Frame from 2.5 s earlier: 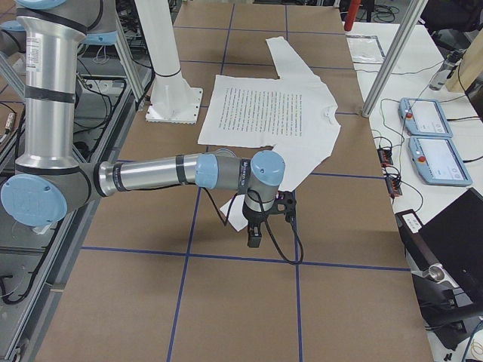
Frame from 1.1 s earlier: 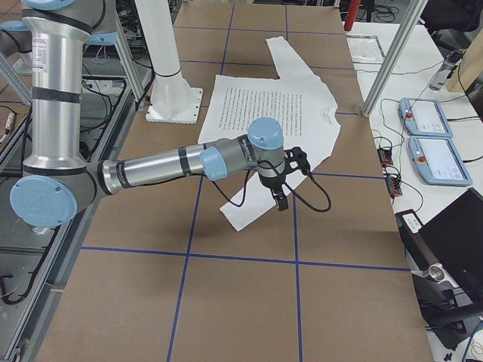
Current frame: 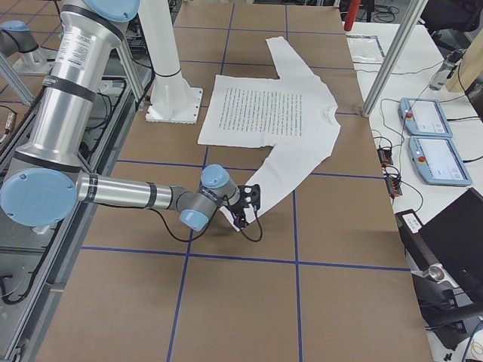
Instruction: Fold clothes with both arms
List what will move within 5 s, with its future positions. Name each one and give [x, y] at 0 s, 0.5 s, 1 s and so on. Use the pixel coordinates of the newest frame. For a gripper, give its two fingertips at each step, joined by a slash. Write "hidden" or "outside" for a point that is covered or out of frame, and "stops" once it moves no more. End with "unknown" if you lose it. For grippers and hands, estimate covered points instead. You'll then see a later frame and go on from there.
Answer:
white long-sleeved printed shirt: [276, 121] [276, 121] [276, 121] [276, 121] [277, 120] [277, 120] [277, 117] [278, 114] [277, 112] stops
robot's right gripper: [248, 207]/[247, 224] [245, 217]/[244, 232] [243, 219]/[242, 232] [242, 220]/[241, 229] [242, 217]/[242, 217] [254, 194]/[254, 195] [286, 150]/[285, 150] [305, 100]/[305, 100] [321, 66]/[321, 66] [308, 64]/[308, 64] [299, 69]/[299, 69]

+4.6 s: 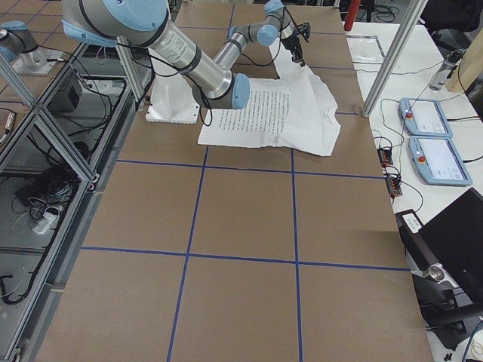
robot's left gripper: outside outside outside outside outside [281, 5]/[274, 11] [272, 20]/[264, 25] [271, 29]/[263, 35] [272, 35]/[264, 40] [271, 39]/[266, 42] [270, 40]/[266, 43]
robot's right gripper: [304, 66]/[304, 66] [299, 69]/[298, 70] [301, 62]/[299, 70] [305, 63]/[303, 74] [309, 78]/[309, 89] [306, 103]/[311, 117] [295, 123]/[302, 138] [292, 128]/[300, 144] stops

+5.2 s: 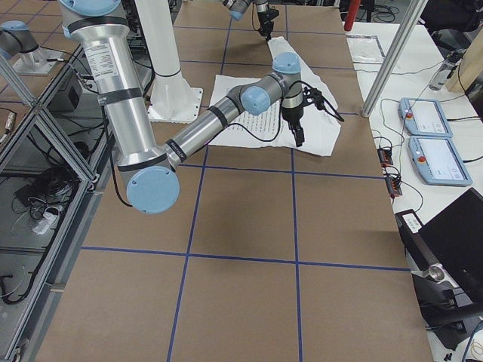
robot's left gripper: [269, 41]/[266, 43] [268, 42]/[267, 42] [271, 41]/[271, 41] [291, 36]/[291, 36] [312, 37]/[312, 37] [321, 41]/[321, 41] [310, 64]/[310, 64] [288, 92]/[288, 92] [279, 98]/[278, 99] [288, 72]/[283, 76] [301, 43]/[292, 47]
robot's right gripper: [292, 130]/[299, 146] [292, 130]/[299, 146] [292, 130]/[299, 146] [292, 130]/[299, 146] [292, 130]/[299, 146] [292, 130]/[299, 146] [293, 130]/[300, 146] [293, 130]/[300, 146] [294, 128]/[300, 144] [295, 113]/[299, 127] [298, 99]/[301, 110]

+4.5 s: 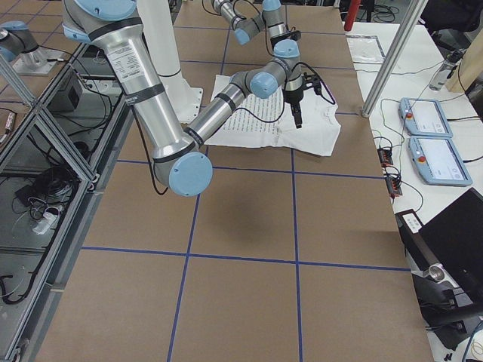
robot's left gripper: [288, 72]/[283, 76] [301, 43]/[292, 47] [301, 35]/[292, 40] stops
robot's right gripper: [295, 113]/[299, 127] [298, 99]/[301, 110] [293, 99]/[297, 106] [289, 109]/[293, 114] [290, 113]/[293, 118] [288, 113]/[291, 118] [288, 115]/[289, 117] [288, 116]/[288, 116] [293, 119]/[293, 119] [301, 135]/[301, 135] [302, 140]/[304, 142]

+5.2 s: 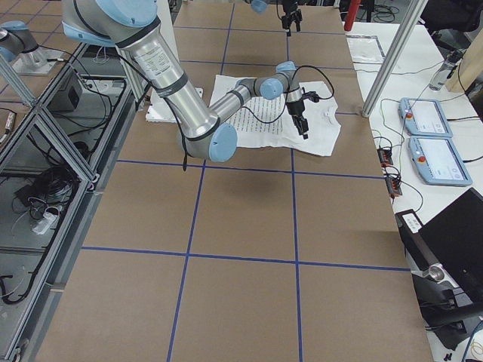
robot's left gripper: [298, 33]/[289, 37] [291, 33]/[283, 37] [263, 41]/[258, 45] [232, 59]/[229, 64] [220, 70]/[219, 76] [219, 75]/[218, 79] stops
robot's right gripper: [301, 136]/[305, 139] [288, 119]/[293, 130] [256, 113]/[256, 127] [228, 114]/[225, 128] [223, 114]/[220, 129] [222, 114]/[220, 129] [222, 114]/[220, 129] [222, 114]/[219, 129] [222, 114]/[219, 128] [220, 114]/[218, 129] [211, 118]/[208, 131]

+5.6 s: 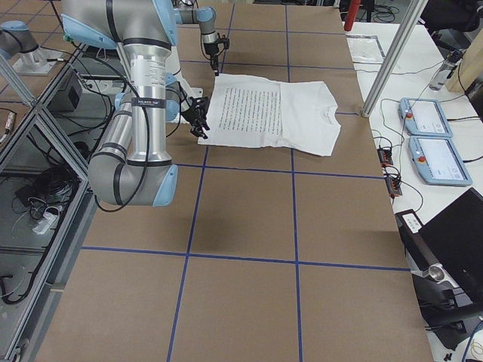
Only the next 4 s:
robot's left gripper: [217, 77]/[217, 77] [217, 76]/[217, 76] [217, 76]/[217, 76] [217, 76]/[217, 76] [217, 75]/[217, 75] [217, 74]/[217, 74] [214, 65]/[214, 65] [211, 37]/[211, 37] [232, 38]/[232, 38]
robot's right gripper: [209, 131]/[207, 138] [207, 134]/[206, 142] [205, 137]/[204, 143] [203, 139]/[202, 144] [203, 140]/[202, 144] [203, 141]/[203, 141] [205, 129]/[205, 130] [203, 108]/[203, 108] [233, 96]/[233, 97]

